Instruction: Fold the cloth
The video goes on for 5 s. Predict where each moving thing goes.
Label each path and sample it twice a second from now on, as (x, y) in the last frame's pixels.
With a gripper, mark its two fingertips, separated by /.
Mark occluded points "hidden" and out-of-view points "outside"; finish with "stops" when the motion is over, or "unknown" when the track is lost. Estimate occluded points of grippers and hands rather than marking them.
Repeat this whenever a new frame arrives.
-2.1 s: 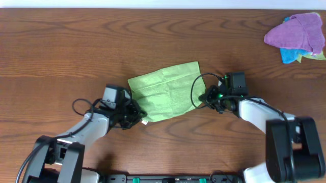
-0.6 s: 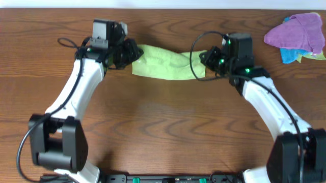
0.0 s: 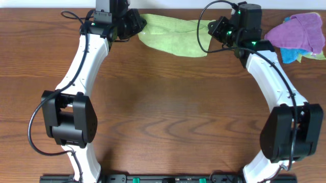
green cloth: (176, 36) (173, 45) (170, 55) (167, 65) (165, 72) (163, 80) (163, 89) (162, 94) (163, 101) stops
robot's left gripper: (144, 23)/(144, 23) (143, 39)/(143, 38) (140, 60)/(140, 60) (137, 73)/(138, 72) (136, 78)/(137, 78) (138, 104)/(138, 104) (139, 117)/(139, 117) (138, 122)/(138, 122) (123, 131)/(145, 122) (111, 130)/(134, 118) (117, 138)/(133, 123)
robot's right gripper: (210, 25)/(210, 25) (208, 35)/(208, 35) (203, 49)/(203, 49) (198, 65)/(198, 65) (202, 69)/(202, 69) (197, 81)/(197, 81) (195, 94)/(195, 94) (194, 101)/(194, 101) (185, 106)/(210, 110) (203, 112)/(231, 119) (200, 121)/(223, 131)

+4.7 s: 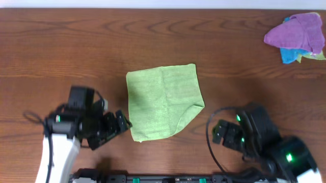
robot's left gripper: (110, 139)/(130, 126) (117, 136)/(133, 121) (118, 136)/(134, 121) (118, 133)/(134, 118) (118, 133)/(134, 119) (118, 133)/(134, 118) (118, 133)/(134, 118) (118, 133)/(134, 118) (119, 131)/(134, 116) (119, 131)/(134, 116) (119, 142)/(134, 125)
robot's right gripper: (214, 130)/(240, 139) (190, 111)/(211, 120) (186, 97)/(202, 107) (184, 92)/(199, 100) (181, 97)/(195, 105) (183, 112)/(197, 120) (190, 120)/(205, 126) (186, 107)/(200, 112) (180, 110)/(193, 115) (186, 128)/(198, 133) (198, 136)/(212, 141)

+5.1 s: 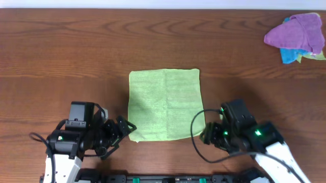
robot's left gripper: (118, 146)/(135, 128) (126, 146)/(137, 128) (126, 147)/(136, 130) (125, 147)/(135, 129) (124, 147)/(134, 129) (126, 147)/(135, 130) (126, 143)/(134, 126) (128, 139)/(135, 122) (133, 135)/(137, 124) (134, 134)/(134, 133) (136, 134)/(136, 134)
robot's right gripper: (202, 137)/(216, 143) (198, 134)/(212, 141) (196, 133)/(207, 141) (195, 126)/(203, 133) (198, 129)/(199, 130) stops

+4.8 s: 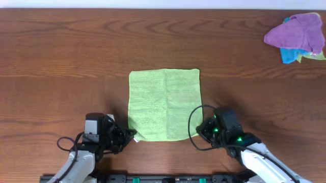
green cloth: (166, 105) (167, 110) (170, 115) (170, 112) (171, 106) (171, 99) (172, 98) (172, 96) stops
robot's left gripper: (135, 132)/(135, 132) (136, 138)/(137, 137) (136, 140)/(136, 140) (135, 134)/(136, 134) (134, 116)/(134, 116) (135, 103)/(135, 103) (144, 95)/(144, 94) (141, 91)/(141, 90) stops
robot's right gripper: (197, 129)/(197, 129) (197, 136)/(197, 136) (202, 145)/(202, 145) (201, 132)/(201, 132) (200, 120)/(200, 120) (204, 110)/(204, 110) (204, 102)/(204, 102) (206, 93)/(206, 93) (205, 89)/(205, 89) stops

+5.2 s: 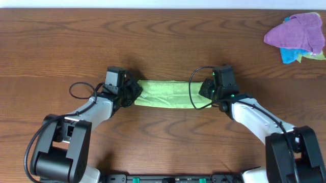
robot's left gripper: (140, 89)/(140, 89) (133, 93)/(141, 83) (128, 94)/(139, 82) (135, 81)/(135, 80) (140, 84)/(140, 84) (140, 86)/(141, 85) (141, 86)/(142, 86) (142, 90)/(142, 90) stops
robot's right gripper: (206, 86)/(207, 87) (202, 83)/(215, 88) (206, 92)/(220, 101) (202, 98)/(215, 108) (202, 95)/(217, 111) (199, 94)/(214, 109) (198, 95)/(212, 109) (199, 97)/(211, 109) (200, 97)/(208, 104) (203, 99)/(206, 101) (204, 100)/(204, 100)

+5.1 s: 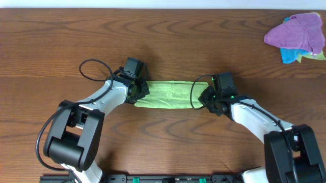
green cloth: (172, 95) (171, 95) (169, 94) (164, 93) (160, 93) (158, 94) (155, 94) (153, 94) (151, 95) (150, 95) (149, 96)
robot's left gripper: (141, 93)/(142, 93) (141, 93)/(142, 93) (141, 93)/(142, 93) (141, 93)/(142, 93) (142, 94)/(142, 94) (138, 91)/(138, 91) (128, 88)/(129, 88) (110, 87)/(111, 87) stops
robot's right gripper: (204, 100)/(204, 100) (202, 97)/(202, 97) (194, 87)/(194, 87) (177, 83)/(177, 83) (170, 86)/(170, 86) (165, 86)/(165, 86) (154, 85)/(154, 85) (143, 92)/(143, 92) (141, 94)/(141, 94) (135, 94)/(135, 94) (127, 98)/(138, 99)

